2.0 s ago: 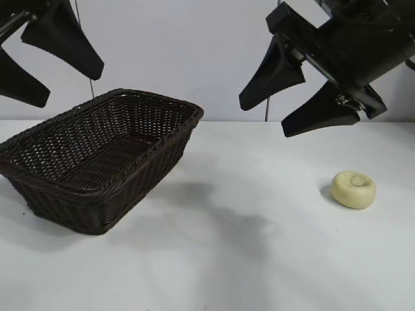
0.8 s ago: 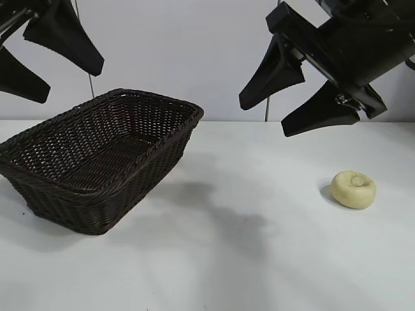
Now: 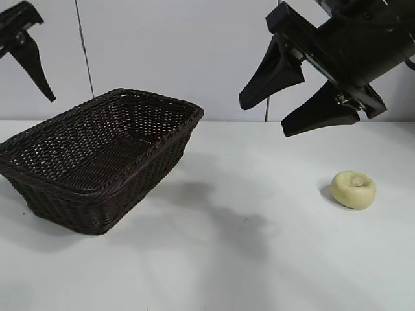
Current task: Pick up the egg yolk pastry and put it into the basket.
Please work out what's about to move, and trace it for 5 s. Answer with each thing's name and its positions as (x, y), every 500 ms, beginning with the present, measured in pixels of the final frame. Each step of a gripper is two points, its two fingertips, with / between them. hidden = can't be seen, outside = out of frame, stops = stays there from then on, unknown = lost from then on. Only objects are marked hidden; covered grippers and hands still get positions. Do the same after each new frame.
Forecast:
dark wicker basket: (100, 160) (101, 160) (118, 158) (136, 154) (151, 152) (158, 171) (166, 183) (168, 187) stops
robot's left gripper: (2, 138)/(45, 108) (25, 208)/(66, 182) (48, 217)/(58, 210) (59, 183)/(66, 180) (59, 163)/(66, 161) (79, 173)/(85, 172) (86, 193)/(92, 191) (83, 186)/(112, 178) (42, 125)/(74, 123) outside/(9, 123) outside

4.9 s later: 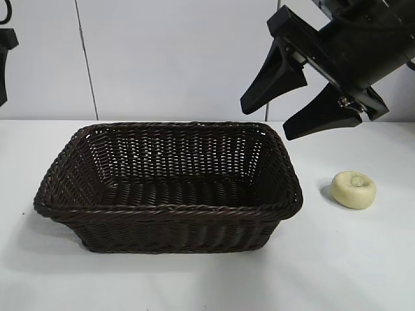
yellow egg yolk pastry: (353, 190) (353, 190) (353, 190) (353, 190) (353, 190) (353, 190) (353, 190) (353, 190) (353, 190) (352, 190) (362, 166)
robot's right gripper: (248, 116)/(276, 134) (248, 118)/(276, 136) (248, 118)/(276, 136) (248, 118)/(277, 136) (247, 120)/(276, 139) (254, 127)/(284, 145) (305, 109)/(340, 117) (359, 112)/(394, 120) (347, 158)/(379, 165) (341, 191)/(371, 197) (362, 192)/(365, 193)

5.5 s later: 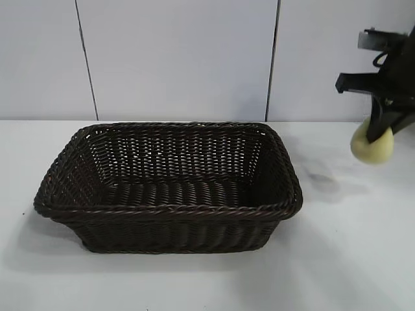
yellow egg yolk pastry: (372, 142) (326, 113) (232, 119) (199, 155) (193, 188) (192, 196) stops
robot's right gripper: (373, 146)/(374, 147) (330, 113)/(331, 113) (230, 120)/(232, 120) (191, 148)/(192, 148) (188, 185)/(192, 185) (179, 175)/(210, 174) (183, 129)/(216, 129) (235, 138)/(268, 133) (336, 117)/(370, 117) (391, 115)/outside (348, 116)/(381, 118)

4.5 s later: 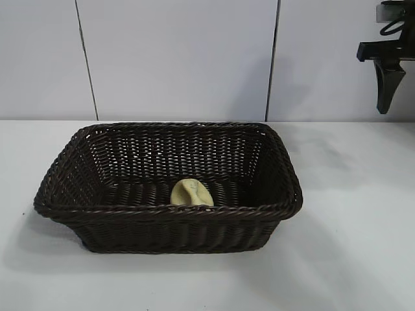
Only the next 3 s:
robot's right gripper: (389, 115)/outside (348, 116)/(381, 118) (383, 108)/outside outside outside stops

